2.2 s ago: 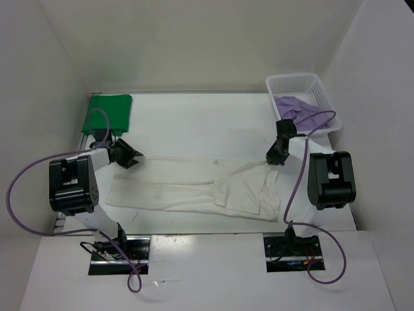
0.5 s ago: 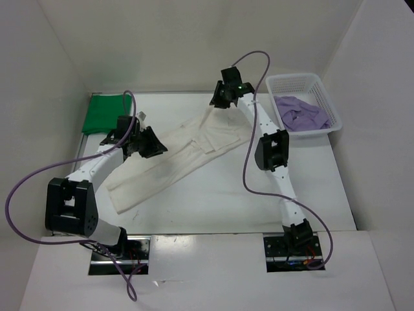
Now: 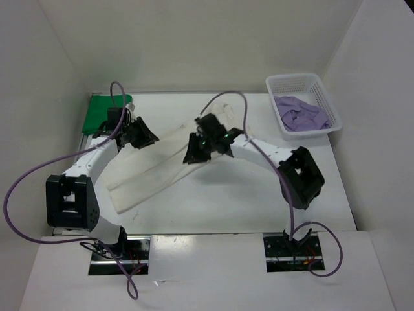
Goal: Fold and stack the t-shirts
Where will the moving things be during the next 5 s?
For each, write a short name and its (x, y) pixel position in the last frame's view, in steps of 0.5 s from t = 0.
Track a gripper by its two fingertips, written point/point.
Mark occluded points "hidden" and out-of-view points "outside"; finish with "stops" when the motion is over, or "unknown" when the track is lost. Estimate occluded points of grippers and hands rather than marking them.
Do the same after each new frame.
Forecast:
white t-shirt: (177, 155) (177, 155) (187, 154) (203, 159) (199, 165) (198, 162) (198, 159) stops
robot's left gripper: (155, 142)/(159, 139) (156, 141)/(160, 139) (165, 130)/(174, 127) (178, 147)/(187, 145) (177, 162)/(177, 162) (171, 168)/(180, 164) (162, 171)/(170, 168) (159, 196)/(163, 193) (157, 218)/(163, 212) (162, 216)/(165, 213) (166, 216)/(166, 216)
robot's right gripper: (185, 160)/(188, 161) (186, 170)/(194, 172) (213, 165)/(213, 165) (244, 146)/(251, 150) (244, 129)/(250, 133) (222, 104)/(223, 104) (225, 107)/(232, 111) (230, 178)/(230, 178) (224, 211)/(233, 215) (221, 214)/(225, 216) (223, 216)/(223, 216)

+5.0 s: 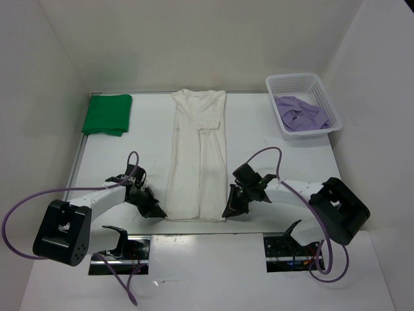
white t-shirt: (198, 156) (199, 138) (199, 135) (201, 132) (201, 132) (201, 136) (201, 149) (201, 153) stops
robot's left gripper: (166, 216)/(166, 216) (172, 176)/(172, 176) (173, 142)/(173, 142) (172, 138)/(176, 134) (188, 150)/(191, 148) (183, 171)/(186, 169) (166, 185)/(170, 183) (167, 186)/(173, 182) (162, 196)/(172, 190) (167, 191)/(173, 187) (169, 190)/(172, 187)
robot's right gripper: (223, 216)/(223, 216) (223, 183)/(223, 183) (225, 141)/(225, 141) (225, 135)/(227, 136) (228, 135)/(228, 135) (221, 165)/(221, 165) (221, 177)/(221, 177) (198, 162)/(198, 162) (196, 154)/(197, 154) (220, 173)/(220, 173) (225, 190)/(233, 194)

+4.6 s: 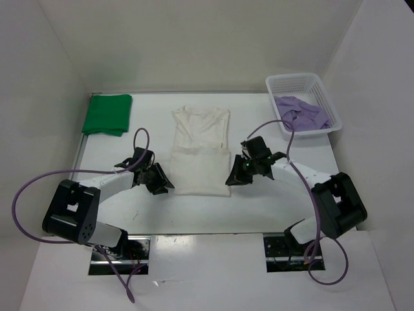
white t-shirt: (201, 152) (201, 152) (198, 155) (198, 152) (199, 141) (200, 133) (200, 133) (200, 133) (200, 133) (201, 132) (194, 118)
robot's left gripper: (168, 191)/(173, 187) (169, 190)/(172, 188) (169, 193)/(169, 193) (173, 164)/(173, 164) (175, 118)/(175, 118) (167, 108)/(172, 103) (190, 116)/(196, 113) (171, 116)/(178, 109) (166, 132)/(177, 124) (183, 132)/(188, 129) (188, 109)/(189, 109)
robot's right gripper: (226, 183)/(227, 183) (226, 192)/(231, 194) (227, 195)/(227, 195) (232, 168)/(232, 168) (226, 111)/(226, 111) (222, 103)/(227, 106) (205, 116)/(205, 116) (211, 117)/(211, 117) (211, 97)/(219, 101) (224, 113)/(233, 118) (229, 135)/(237, 141)

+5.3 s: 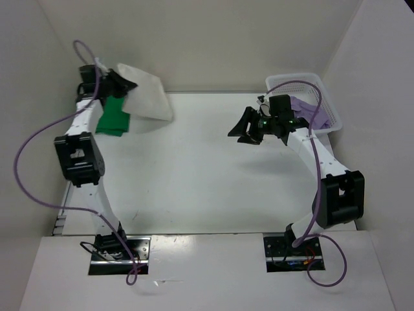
white t-shirt: (145, 93) (102, 115) (100, 116) stops
purple t-shirt: (301, 115) (301, 115) (301, 115) (301, 115) (300, 115) (296, 111) (255, 102) (202, 114) (190, 128) (201, 141) (206, 147)
robot's left gripper: (137, 86)/(138, 85) (109, 148)/(115, 131) (158, 150)/(163, 145) (175, 169)/(183, 165) (176, 170)/(185, 165) (178, 158)/(186, 153) (156, 146)/(164, 138) (146, 147)/(153, 136) (141, 144)/(149, 135) (144, 157)/(154, 147) (162, 162)/(163, 161)
robot's right gripper: (229, 134)/(237, 140) (228, 136)/(236, 141) (259, 108)/(261, 109) (294, 105)/(303, 115) (290, 108)/(291, 109) (296, 77)/(296, 77) (262, 14)/(262, 14) (183, 44)/(183, 44) (208, 47)/(208, 47) (242, 99)/(242, 99) (244, 110)/(244, 110)

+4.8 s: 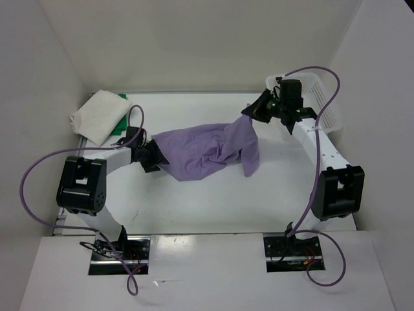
purple t-shirt: (206, 148) (206, 145) (204, 155) (208, 173) (208, 173) (206, 167) (199, 143) (193, 145) (197, 166) (200, 158) (198, 160)
robot's left gripper: (159, 168)/(167, 163) (160, 142)/(160, 142) (132, 125)/(135, 124) (151, 150)/(159, 146) (144, 163)/(159, 156) (162, 146)/(162, 146) (129, 94)/(129, 94) (126, 94)/(126, 94) (153, 133)/(153, 133) (136, 130)/(148, 121) (135, 175)/(141, 168)
robot's right gripper: (243, 112)/(243, 112) (245, 109)/(245, 109) (256, 110)/(256, 110) (257, 134)/(257, 134) (253, 136)/(253, 136) (253, 138)/(253, 138) (258, 100)/(258, 100) (256, 135)/(256, 135) (263, 144)/(263, 144) (257, 139)/(257, 139) (250, 164)/(250, 164)

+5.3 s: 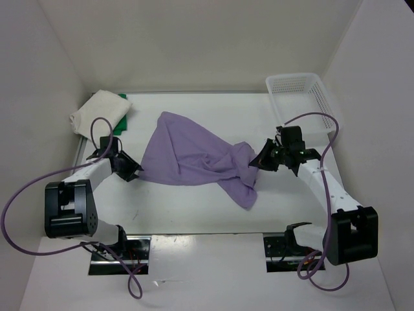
purple t-shirt: (198, 160) (196, 164) (195, 165) (194, 165) (194, 165) (195, 165) (195, 165) (195, 165) (195, 165) (199, 149) (190, 96)
robot's left gripper: (138, 176)/(142, 170) (140, 174)/(140, 174) (137, 161)/(137, 161) (132, 168)/(138, 163) (134, 175)/(140, 169) (140, 169)/(140, 169) (140, 169)/(140, 169) (140, 167)/(140, 167) (140, 166)/(140, 166) (141, 111)/(141, 111) (72, 41)/(72, 41)
robot's right gripper: (251, 164)/(251, 164) (234, 181)/(234, 181) (234, 177)/(246, 182) (243, 177)/(246, 178) (242, 191)/(244, 192) (238, 204)/(246, 207) (236, 208)/(243, 210) (236, 211)/(242, 213) (237, 211)/(237, 211) (237, 114)/(237, 114) (299, 20)/(299, 20)

